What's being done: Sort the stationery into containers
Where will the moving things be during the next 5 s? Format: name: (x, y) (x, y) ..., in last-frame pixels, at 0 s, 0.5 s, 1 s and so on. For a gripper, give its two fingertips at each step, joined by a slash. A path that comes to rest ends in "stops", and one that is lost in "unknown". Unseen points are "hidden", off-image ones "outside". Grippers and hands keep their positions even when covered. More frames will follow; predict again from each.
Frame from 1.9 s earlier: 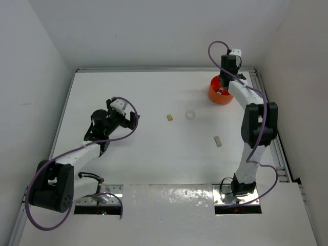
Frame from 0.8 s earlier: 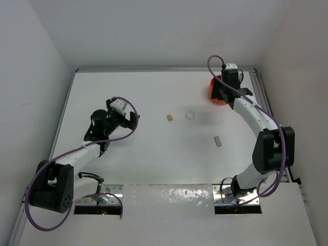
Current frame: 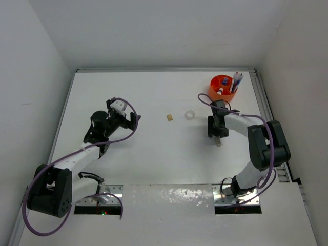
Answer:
long beige eraser: (218, 141) (219, 141) (217, 142) hidden hidden hidden hidden hidden (217, 85) stops
small yellow eraser: (170, 117) (170, 117) (170, 117) (170, 117) (170, 117) (170, 117) (170, 117) (170, 117) (170, 117) (170, 117) (173, 104)
robot's left gripper: (125, 107)/(140, 116) (125, 107)/(140, 115) (124, 107)/(140, 115) (124, 108)/(139, 116) (122, 108)/(138, 116) (122, 109)/(137, 116) (122, 109)/(137, 117) (122, 109)/(138, 117) (121, 109)/(137, 116) (121, 110)/(137, 116) (118, 112)/(135, 117)
robot's right gripper: (212, 137)/(220, 137) (216, 136)/(222, 136) (216, 138)/(218, 138) (210, 119)/(211, 119) (208, 64)/(209, 64) (214, 71)/(215, 71) (211, 77)/(218, 77) (201, 70)/(213, 67) (162, 106)/(172, 102) (166, 117)/(174, 114) (171, 108)/(172, 108)

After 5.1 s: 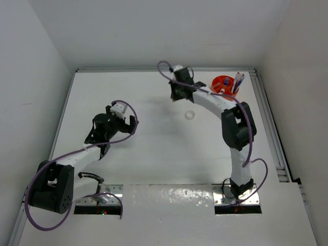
robot's left gripper: (123, 114)/(139, 121) (132, 94)/(145, 108) (122, 90)/(138, 100) (122, 93)/(138, 102) (124, 94)/(138, 104) (131, 99)/(141, 113) (129, 104)/(140, 116) (121, 105)/(133, 118) (120, 109)/(132, 121) (120, 104)/(133, 117) (121, 104)/(135, 117)
robot's right gripper: (174, 96)/(175, 96) (212, 68)/(213, 68) (215, 76)/(216, 76) (213, 81)/(219, 81) (218, 86)/(218, 86) (233, 100)/(237, 104) (233, 94)/(238, 99) (233, 93)/(238, 98) (237, 90)/(242, 94) (238, 85)/(245, 89) (238, 83)/(247, 89)

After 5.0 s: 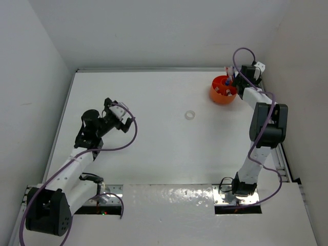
clear tape roll: (190, 115) (190, 115) (190, 115) (191, 115) (194, 113) (196, 111) (198, 110) (200, 109) hidden hidden hidden
robot's right gripper: (238, 84)/(247, 89) (228, 87)/(237, 92) (191, 106)/(197, 105) (191, 115)/(197, 114) (193, 112)/(199, 112) (198, 110)/(203, 110) (200, 107)/(204, 108) (202, 108)/(206, 108) (204, 104)/(205, 104) (221, 57)/(222, 56) (220, 68)/(221, 67)

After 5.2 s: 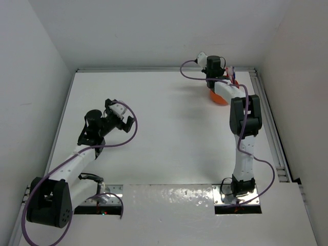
robot's right gripper: (220, 69)/(220, 69) (222, 67)/(223, 67) (221, 76)/(221, 75) (221, 82)/(222, 82) (226, 82)/(226, 82) (230, 85)/(231, 85) (239, 90)/(239, 90) (223, 72)/(224, 72) (217, 73)/(217, 72) (217, 68)/(217, 68) (219, 68)/(219, 68)

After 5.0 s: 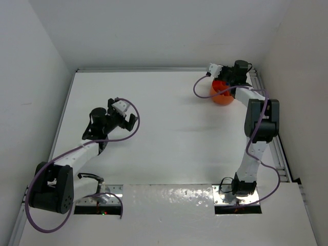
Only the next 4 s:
clear tape roll: (213, 77) hidden hidden hidden hidden hidden hidden (217, 84) (217, 84)
robot's left gripper: (124, 107)/(138, 117) (124, 107)/(138, 117) (124, 106)/(137, 116) (124, 106)/(137, 116) (123, 106)/(137, 116) (123, 105)/(136, 116) (122, 105)/(136, 115) (114, 112)/(131, 116) (117, 121)/(134, 125)
robot's right gripper: (219, 68)/(219, 67) (218, 73)/(219, 73) (218, 74)/(219, 73) (219, 75)/(220, 72) (219, 76)/(220, 72) (221, 74)/(223, 70) (206, 80)/(221, 68) (211, 135)/(230, 135) (225, 145)/(242, 154)

